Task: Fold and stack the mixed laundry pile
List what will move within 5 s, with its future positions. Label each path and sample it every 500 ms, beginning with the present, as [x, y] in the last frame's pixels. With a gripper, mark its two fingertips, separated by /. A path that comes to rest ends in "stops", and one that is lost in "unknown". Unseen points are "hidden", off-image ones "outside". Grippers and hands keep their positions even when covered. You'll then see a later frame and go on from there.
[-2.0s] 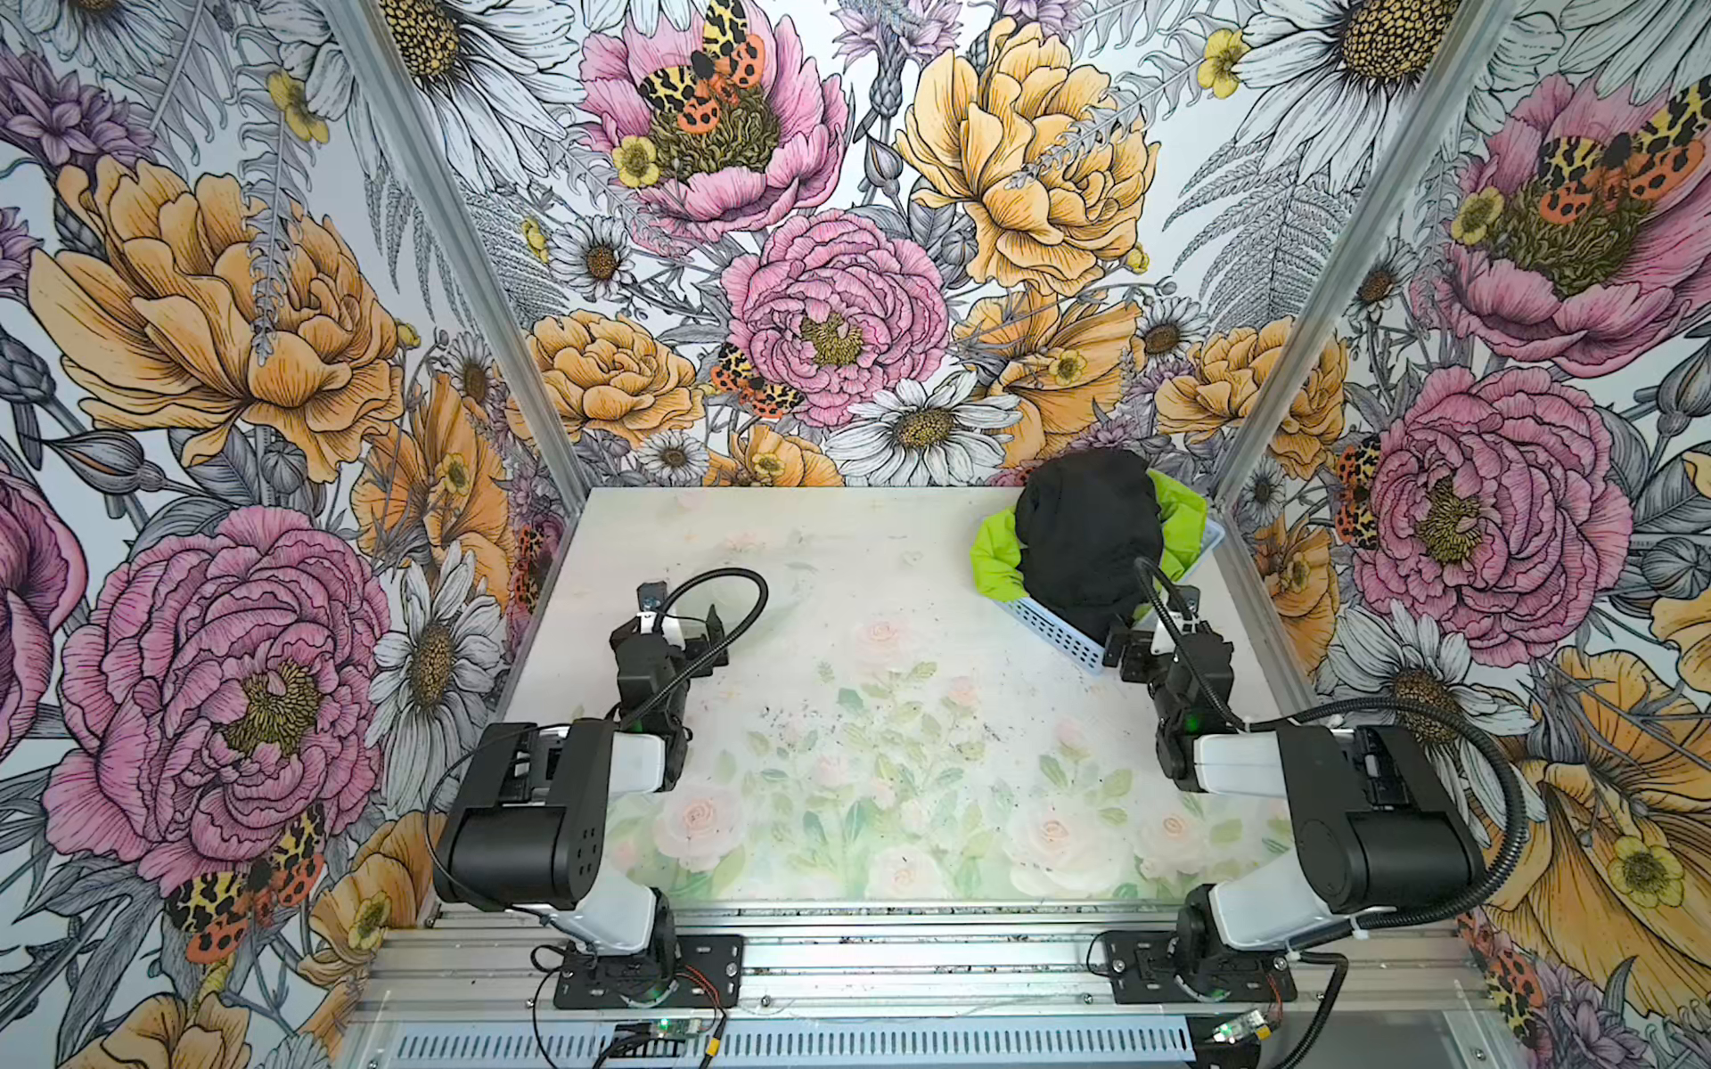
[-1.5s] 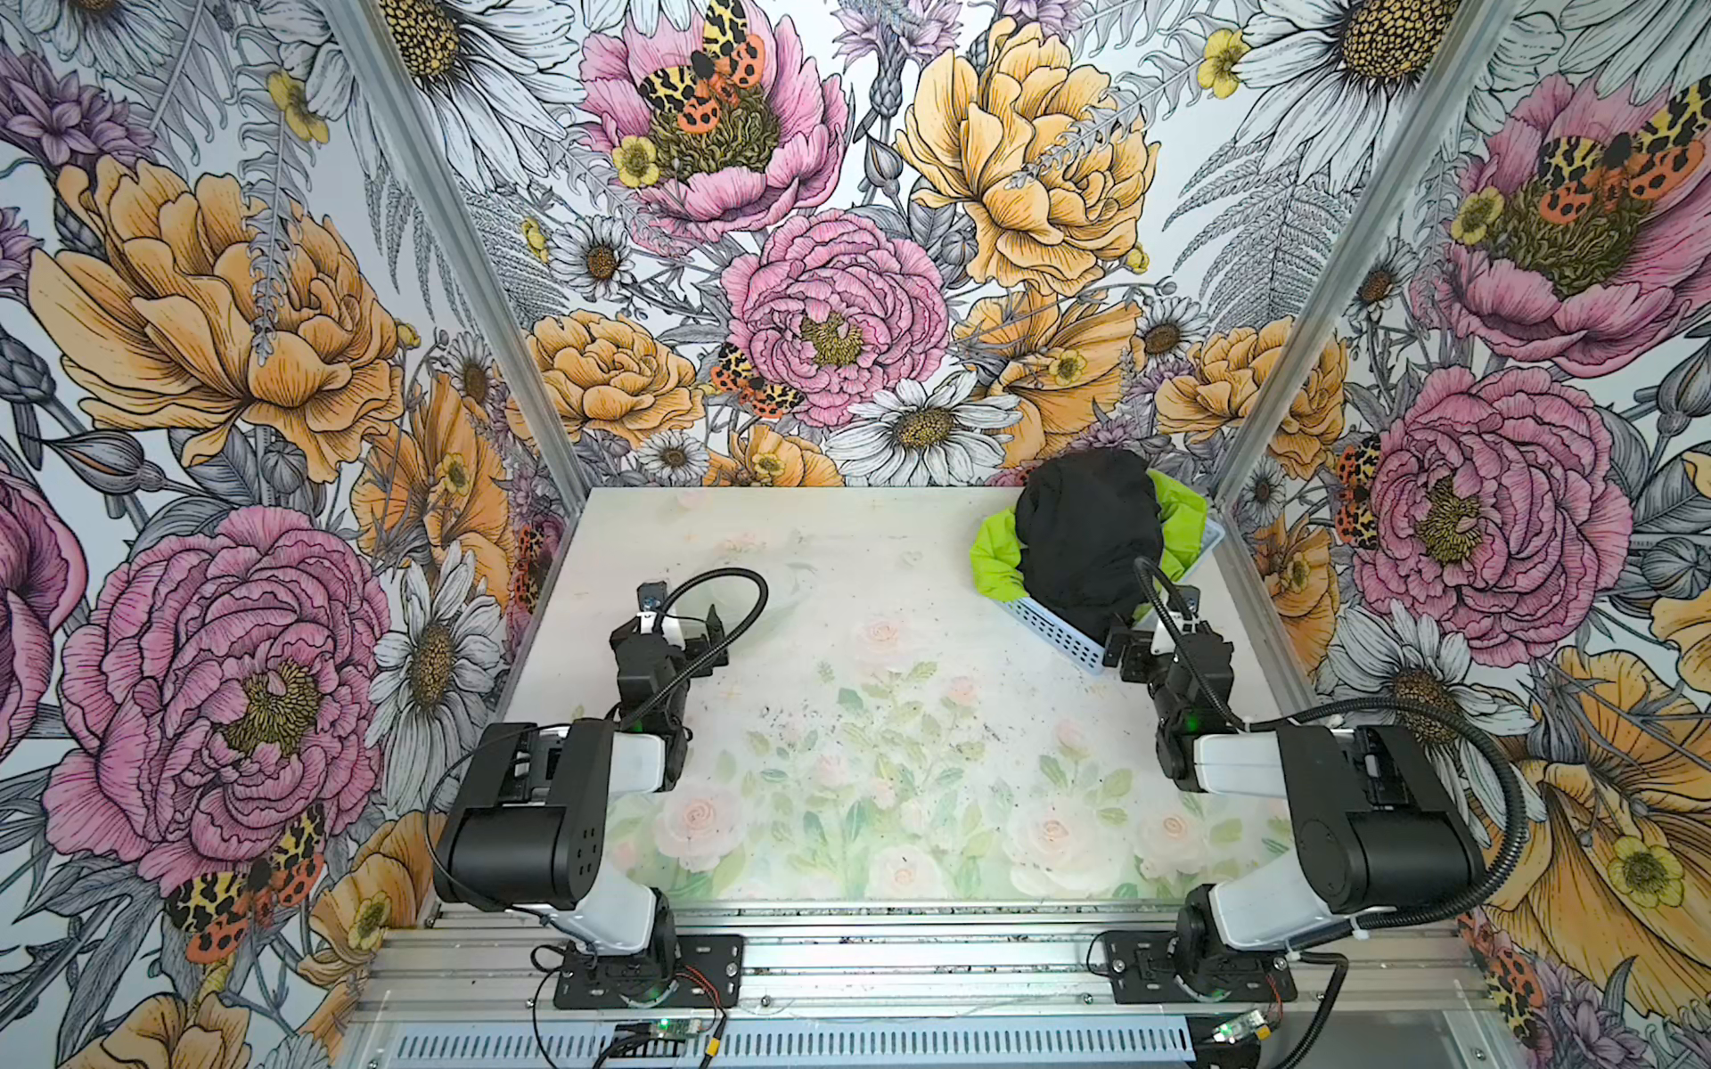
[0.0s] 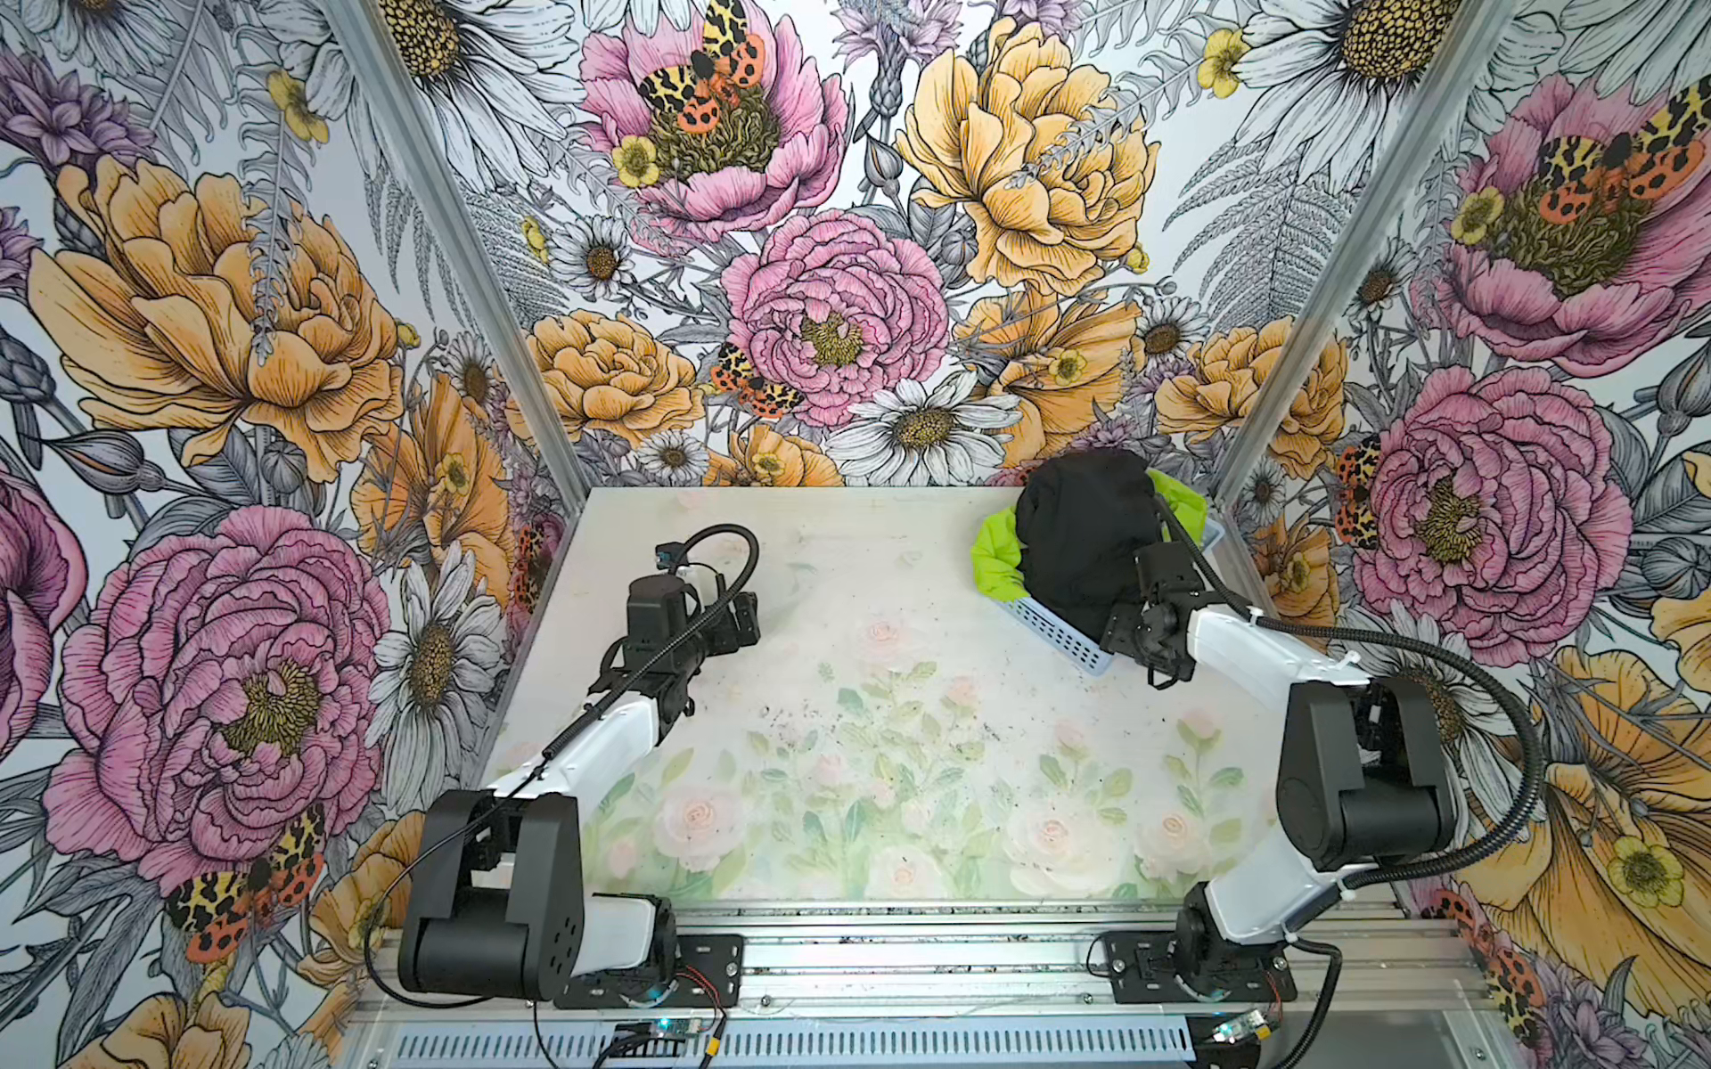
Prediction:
black t-shirt: [1088, 537] [1112, 561] [1120, 567] [1125, 564] [1171, 545] [1174, 547] [1179, 548] [1187, 548] [1109, 485] [907, 493] [883, 670]
lime green garment: [1085, 545] [1101, 569] [1106, 577] [1115, 575] [1163, 561] stops
light blue laundry basket: [1102, 575] [1128, 590] [1136, 593] [1144, 591] [1190, 569] stops
left gripper: [743, 591]/[751, 593] [757, 597]/[765, 600] [772, 597]/[780, 601] [778, 599]/[786, 604] [781, 599]/[789, 604] [786, 602]/[794, 607] [789, 603]/[797, 609] [791, 601]/[799, 607] [782, 589]/[790, 592] [734, 584]/[742, 586] [701, 600]/[709, 602]
right gripper: [1102, 636]/[1115, 620] [1167, 639]/[1176, 623] [1042, 611]/[1050, 608] [1024, 612]/[1032, 612] [1094, 612]/[1102, 612] [1139, 560]/[1160, 569] [1166, 527]/[1190, 538] [1168, 521]/[1179, 526] [1141, 387]/[1143, 397] [1017, 356]/[1017, 367] [1047, 553]/[1050, 564]

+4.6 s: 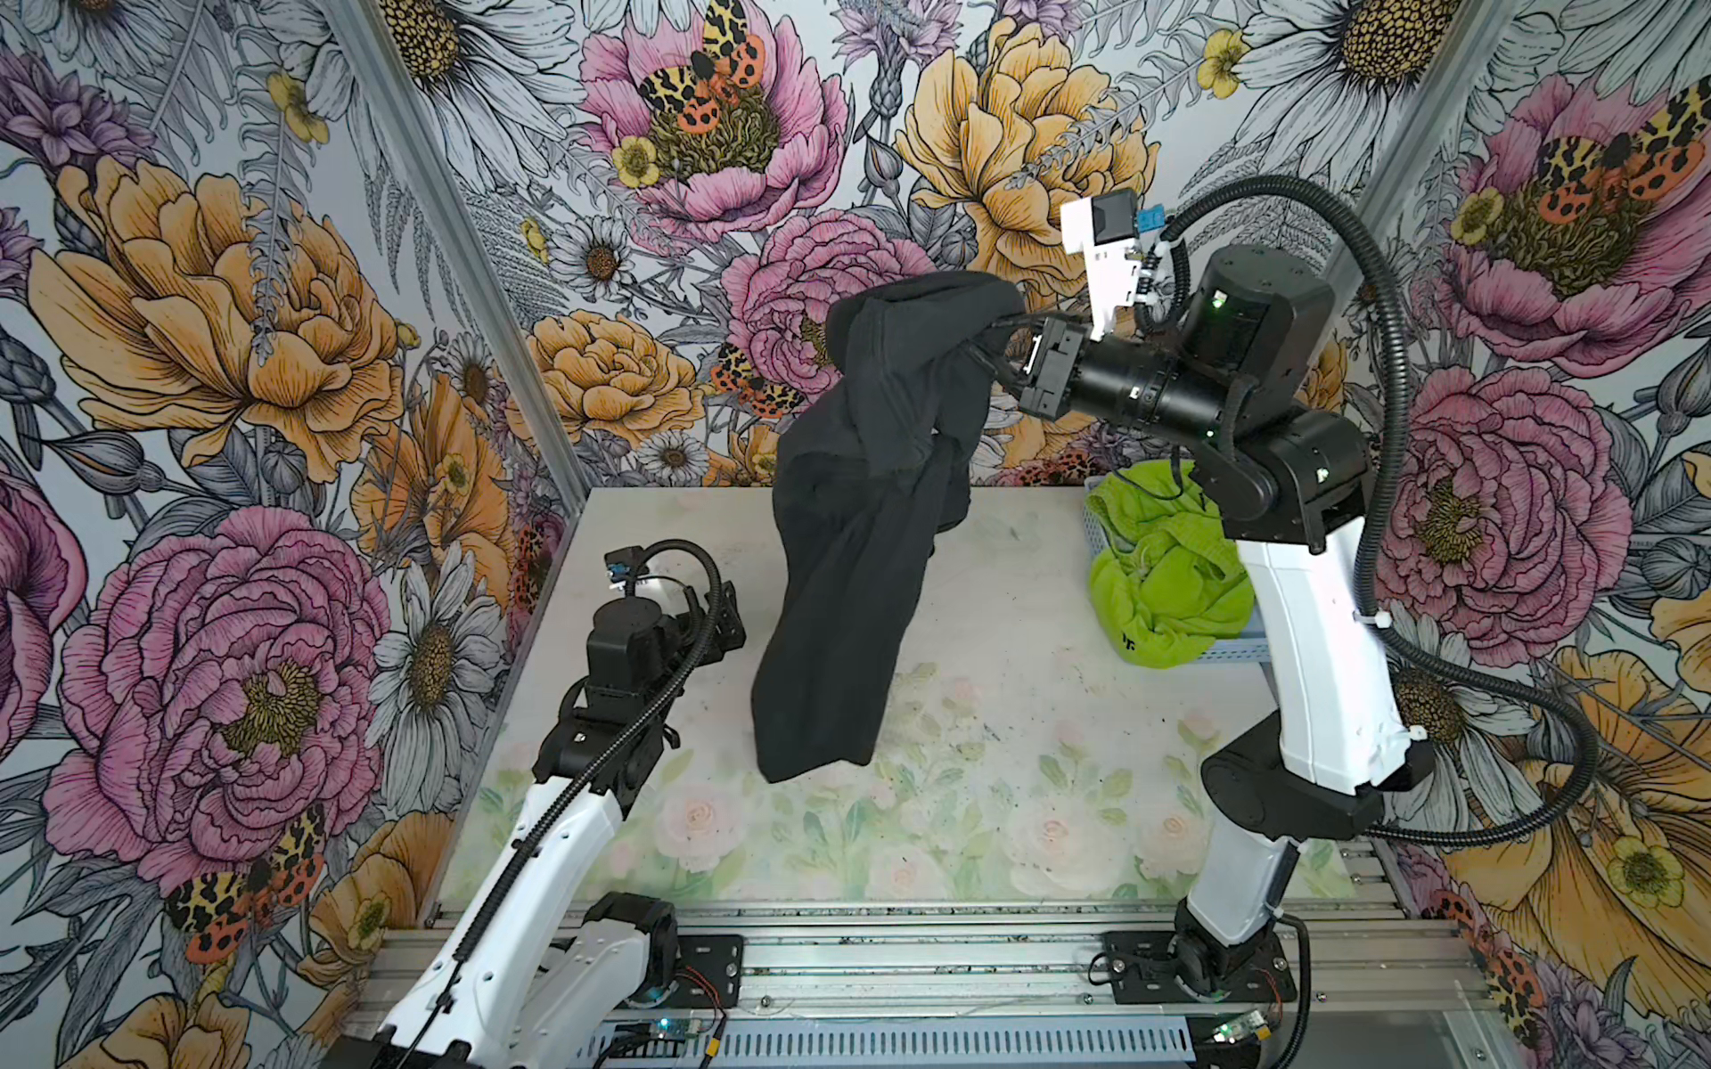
black t-shirt: [866, 494] [888, 714] [888, 716] [892, 707] [897, 697] [889, 705] [888, 708] [887, 708] [901, 694] [915, 673] [890, 673]
left gripper: [724, 583]/[732, 585] [695, 604]/[703, 607] [754, 636]/[765, 641] [775, 663]/[786, 672] [795, 690]/[808, 702] [808, 721]/[822, 737] [797, 770]/[813, 786] [781, 828]/[797, 840] [770, 804]/[779, 811] [724, 698]/[729, 706] [668, 591]/[674, 599]
right gripper: [992, 350]/[992, 361] [1061, 604]/[1064, 615] [954, 620]/[962, 652] [991, 570]/[998, 591] [1027, 520]/[1033, 531] [1015, 569]/[1033, 585] [1005, 662]/[1028, 678] [1034, 671]/[1049, 684] [1066, 664]/[1070, 673] [1100, 630]/[1102, 641] [1137, 588]/[1138, 599]

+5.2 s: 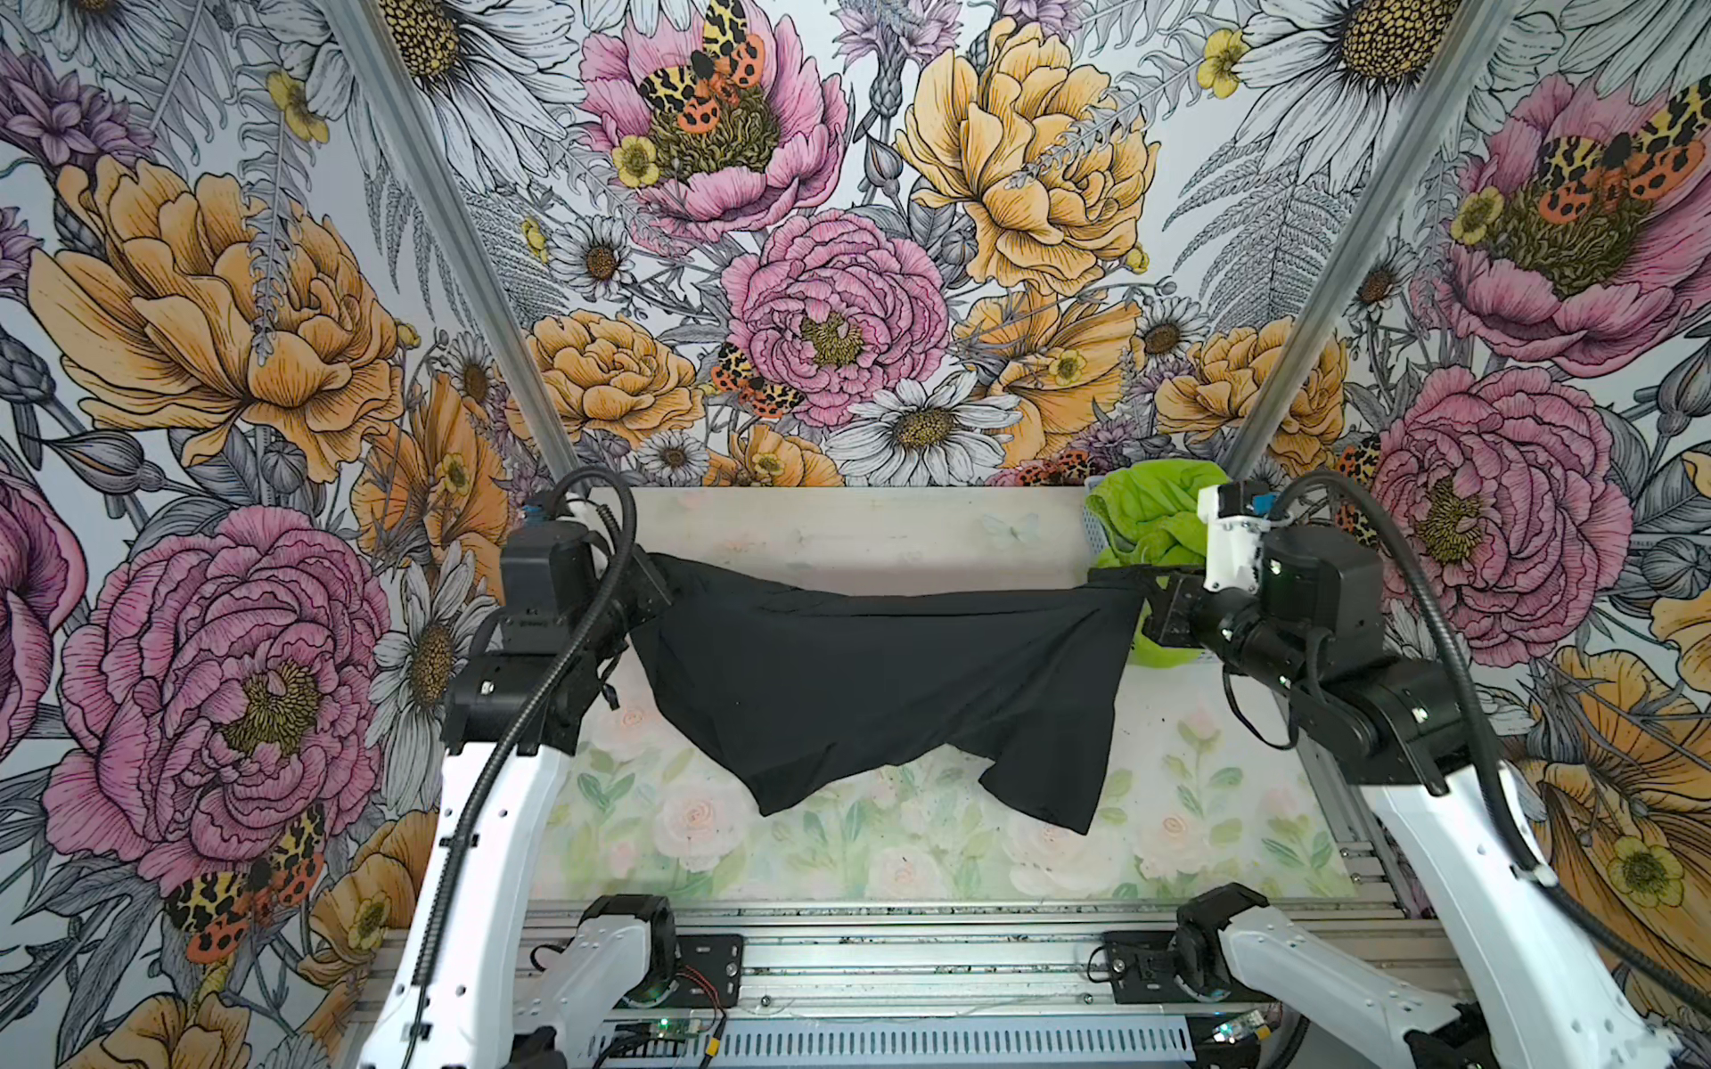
black t-shirt: [882, 673] [877, 598] [857, 696] [844, 728] [842, 738] [841, 736] [842, 726] [859, 720] [872, 722] stops
left gripper: [650, 556]/[655, 564] [615, 531]/[620, 539] [640, 529]/[645, 537] [671, 578]/[676, 586] [681, 596]/[686, 604] [683, 595]/[689, 603] [682, 582]/[701, 594] [716, 700]/[745, 699] [761, 840]/[791, 824] [774, 860]/[805, 844] [762, 803]/[793, 789]
right gripper: [1150, 575]/[1150, 585] [1155, 580]/[1155, 590] [1112, 570]/[1112, 581] [1067, 688]/[1069, 711] [1053, 804]/[1056, 824] [1059, 807]/[1062, 819] [1098, 742]/[1100, 753] [1141, 698]/[1141, 709] [1147, 681]/[1147, 692] [1142, 679]/[1142, 690] [1135, 658]/[1136, 669]

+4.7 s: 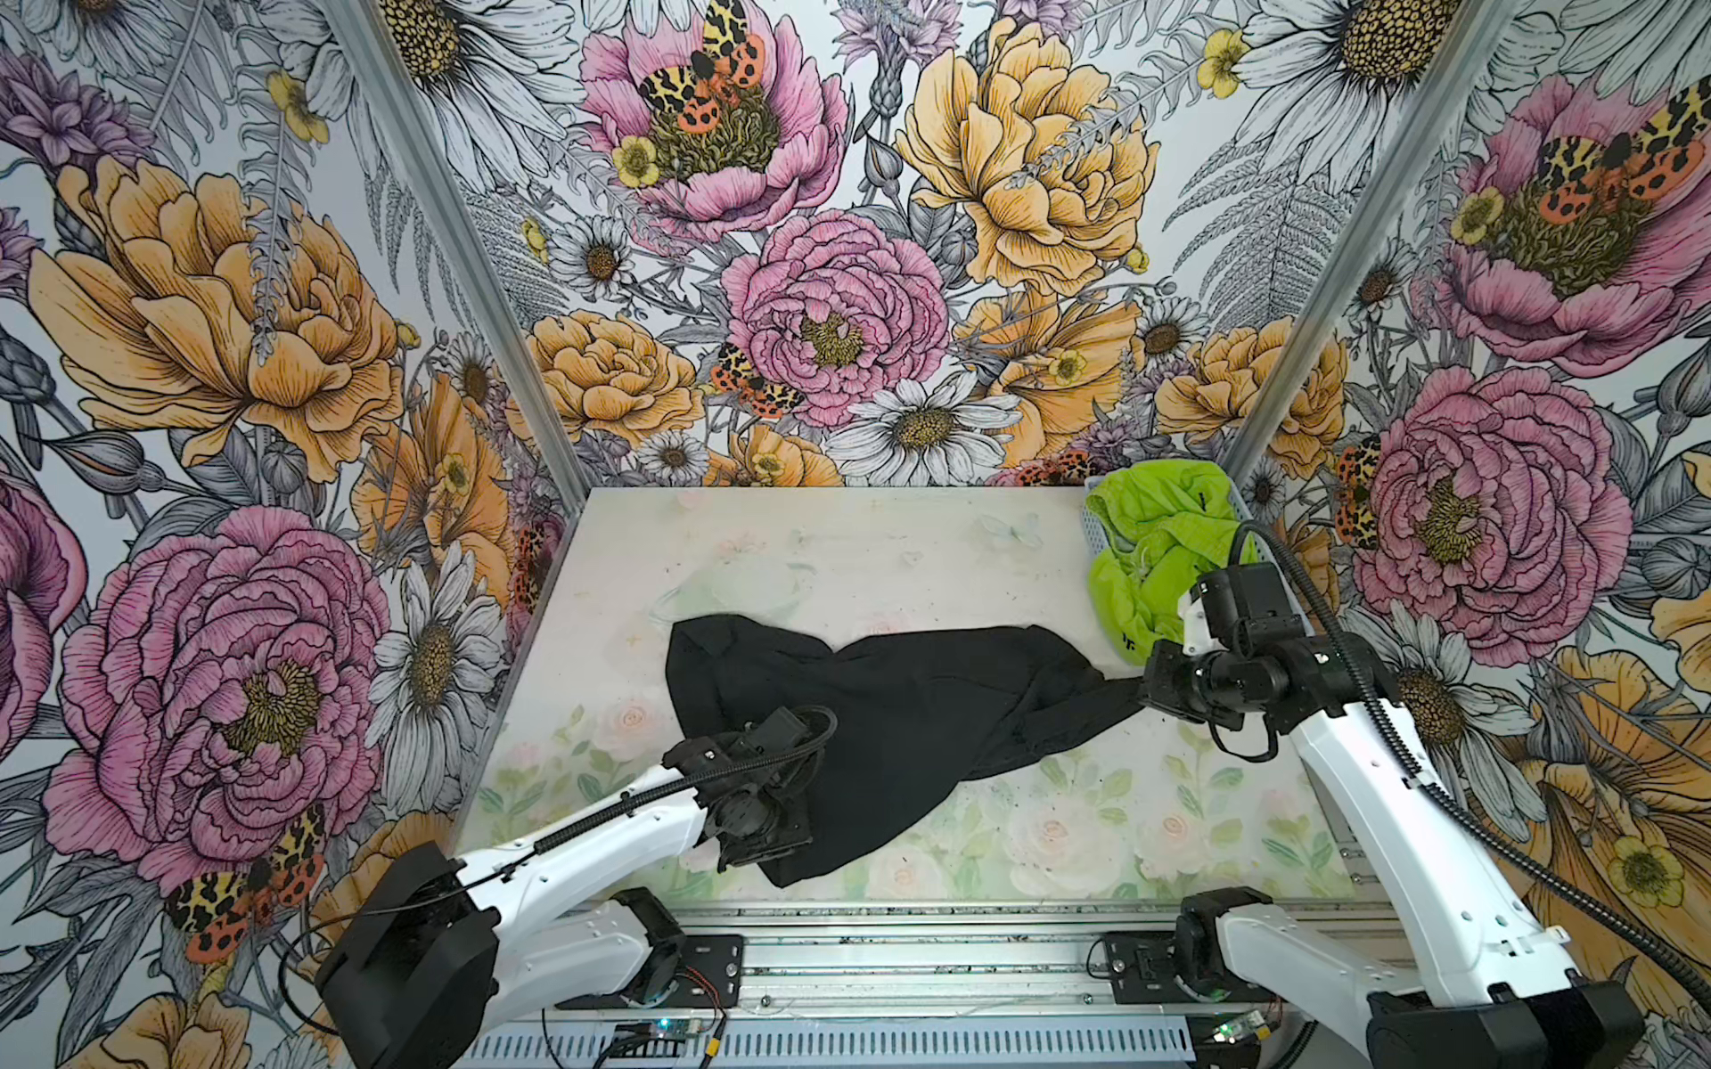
black t-shirt: [872, 722] [873, 709] [874, 700] [874, 700] [884, 690] [894, 629] [908, 541] [924, 488] [922, 487] [909, 519] [896, 551]
left gripper: [775, 858]/[805, 842] [751, 755]/[783, 743] [732, 687]/[763, 680] [732, 719]/[749, 716] [727, 655]/[737, 659] [687, 536]/[692, 544] [592, 369]/[597, 377] [549, 239]/[554, 247] [566, 268]/[572, 276] [601, 399]/[607, 407] [636, 529]/[642, 537]
right gripper: [1142, 679]/[1142, 690] [1129, 640]/[1131, 651] [1120, 611]/[1122, 622] [1117, 609]/[1120, 620] [1133, 593]/[1135, 603] [1172, 525]/[1175, 534] [1304, 378]/[1307, 388] [1373, 219]/[1376, 229] [1327, 237]/[1329, 248] [1249, 379]/[1250, 390] [1171, 521]/[1171, 532]

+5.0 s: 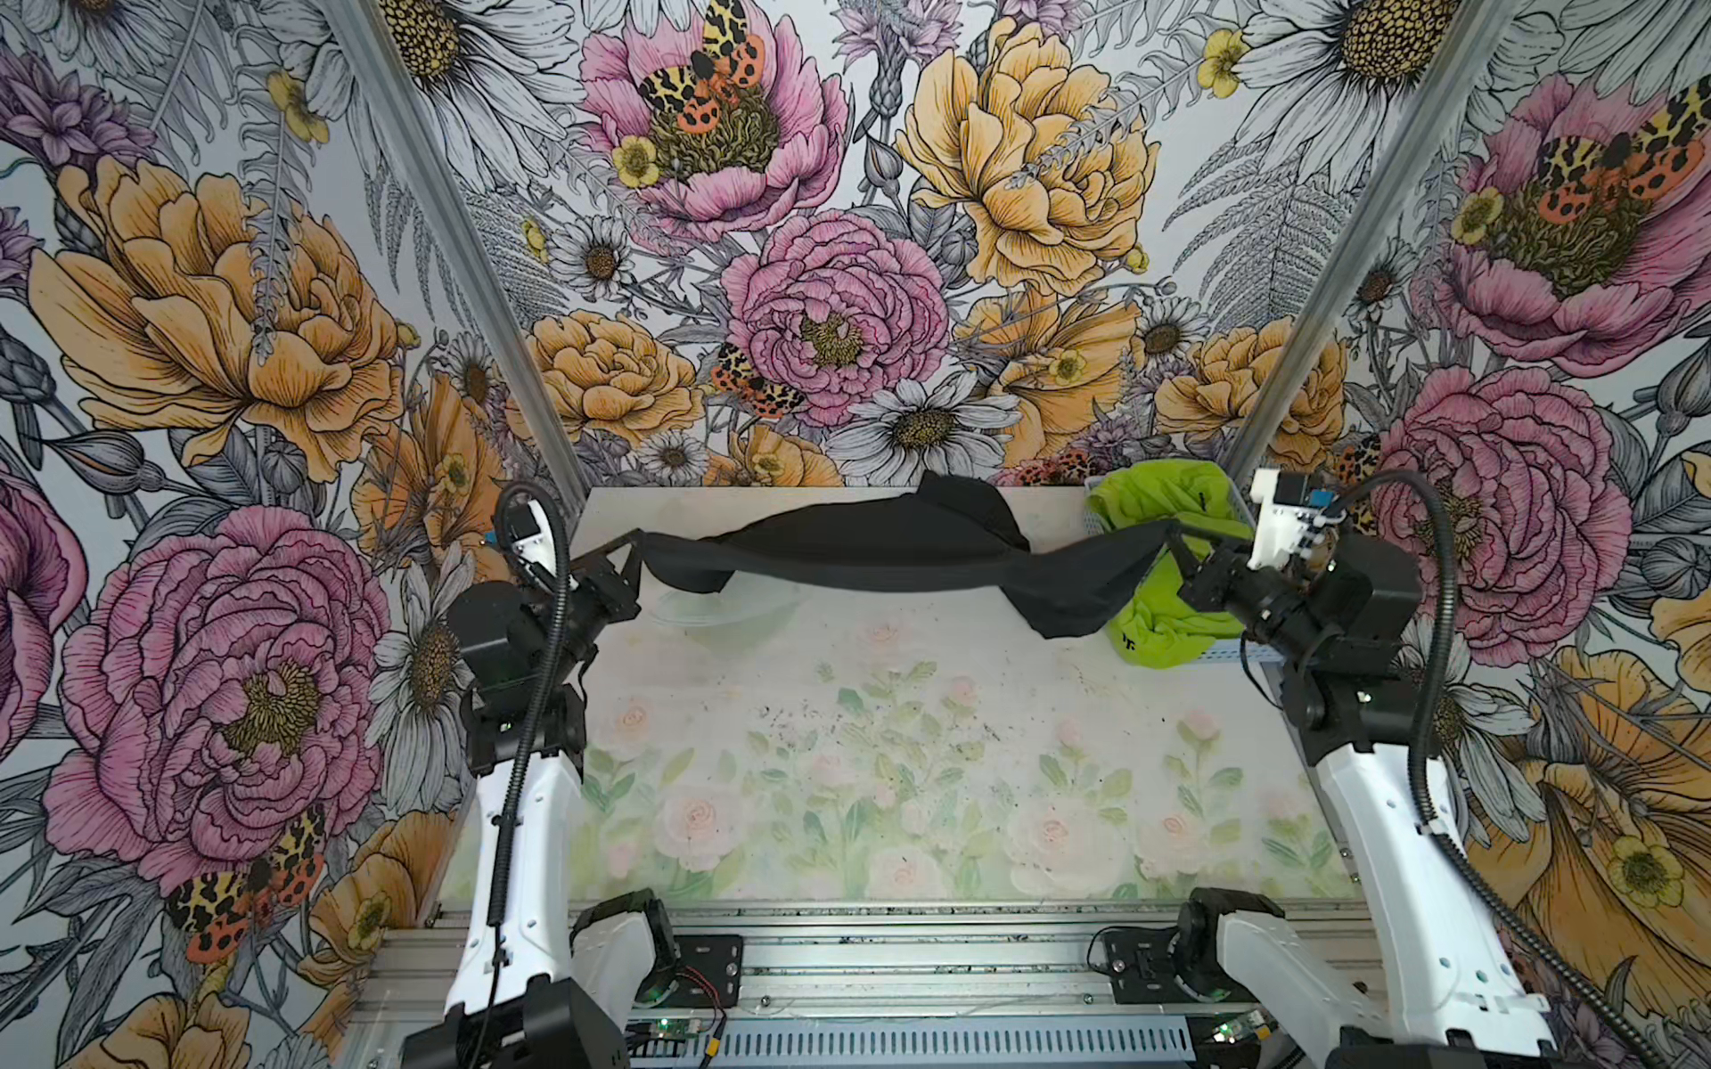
black t-shirt: [896, 551] [885, 614] [877, 663] [874, 675] [872, 685] [872, 685] [872, 678] stops
left gripper: [636, 529]/[642, 537] [650, 651]/[656, 659] [659, 765]/[664, 773] [658, 791]/[663, 799] [667, 791]/[672, 799] [669, 776]/[674, 784] [675, 751]/[680, 759] [672, 735]/[677, 743] [668, 730]/[673, 738] [666, 727]/[671, 735] [657, 714]/[678, 733]
right gripper: [1171, 521]/[1171, 532] [1157, 651]/[1157, 661] [1153, 765]/[1153, 776] [1162, 774]/[1162, 785] [1143, 732]/[1145, 743] [1114, 684]/[1117, 695] [1088, 653]/[1091, 663] [1074, 638]/[1076, 649] [1066, 632]/[1069, 643] [1059, 628]/[1061, 639] [1068, 612]/[1066, 637]

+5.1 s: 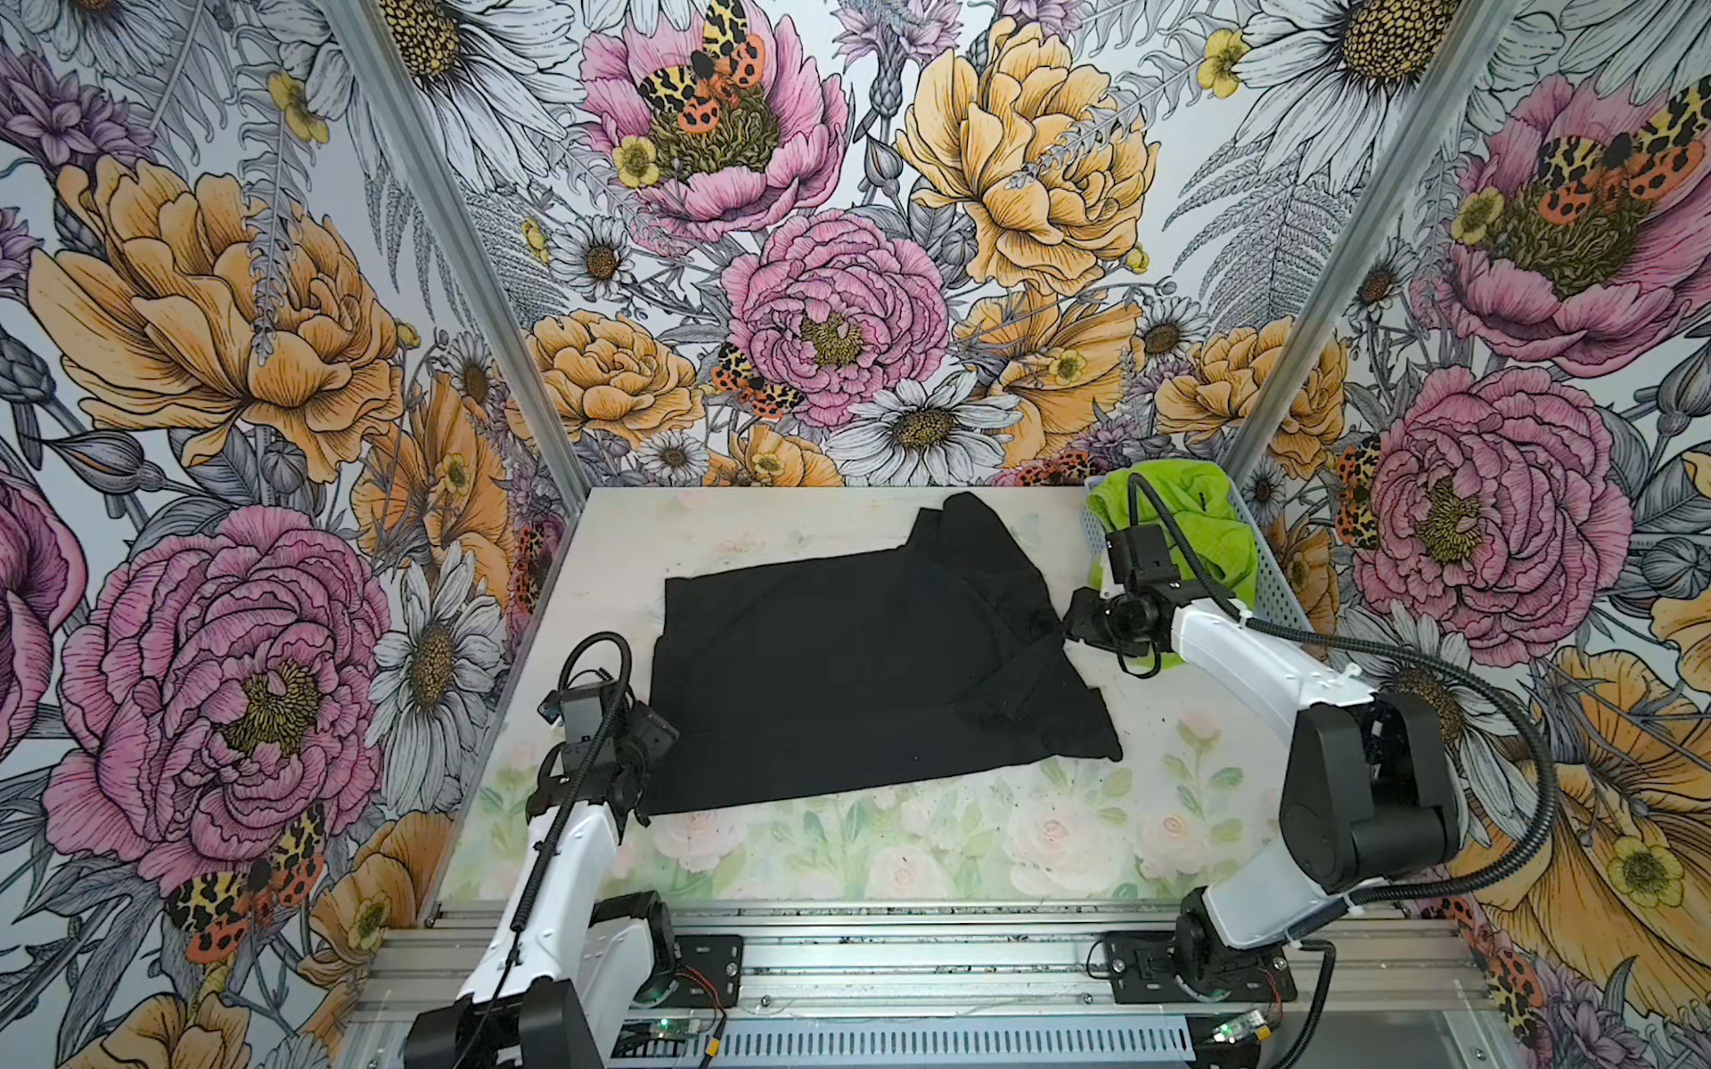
left gripper: [655, 711]/[679, 732] [698, 799]/[735, 778] [692, 796]/[709, 791] [691, 792]/[717, 773] [690, 788]/[726, 755] [692, 749]/[739, 709] [688, 715]/[745, 677] [666, 695]/[730, 671] [663, 675]/[721, 662] stops
right gripper: [1069, 609]/[1067, 636] [1112, 719]/[1112, 748] [1104, 738]/[1107, 748] [1096, 705]/[1099, 722] [1089, 673]/[1091, 695] [1061, 614]/[1064, 640] [1054, 597]/[1056, 624] [1049, 596]/[1051, 623] [1048, 605]/[1051, 621] [1044, 609]/[1046, 622] [1037, 623]/[1043, 644]

